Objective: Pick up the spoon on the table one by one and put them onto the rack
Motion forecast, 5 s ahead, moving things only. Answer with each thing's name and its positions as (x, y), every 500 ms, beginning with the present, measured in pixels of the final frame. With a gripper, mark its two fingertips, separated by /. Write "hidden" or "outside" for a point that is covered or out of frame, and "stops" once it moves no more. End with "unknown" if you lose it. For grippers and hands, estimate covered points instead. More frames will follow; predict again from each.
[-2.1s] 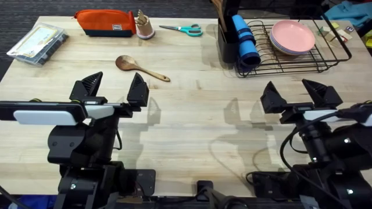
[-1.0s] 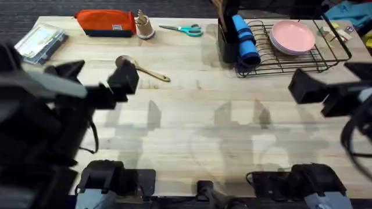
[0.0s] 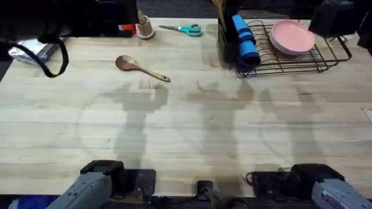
robot's left gripper: (85, 15)/(126, 13) (86, 17)/(126, 15) (101, 37)/(129, 16) (112, 49)/(133, 25) (120, 57)/(139, 36) (127, 66)/(145, 49) (132, 73)/(149, 58) (131, 75)/(147, 59) (129, 74)/(144, 57) (130, 80)/(145, 63) (129, 81)/(145, 65)
robot's right gripper: (322, 9)/outside (322, 8)/outside (322, 8)/outside (322, 8)/outside (322, 8)/outside (322, 8)/outside (321, 10)/outside (321, 10)/outside (314, 14)/(365, 6) stops

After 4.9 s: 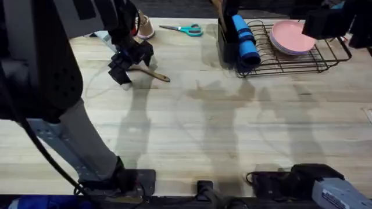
wooden spoon: (141, 69) (138, 71) (136, 73) (133, 76) (131, 78) (149, 64) (191, 17) (208, 6) (233, 9) (237, 22) hidden
robot's left gripper: (129, 81)/(145, 65) (132, 78)/(139, 71) (135, 75)/(135, 75) (135, 81)/(135, 81) (128, 76)/(128, 76) (146, 57)/(147, 57) (190, 4)/(191, 4) outside outside (235, 16)/(236, 16) (231, 28)/(237, 28)

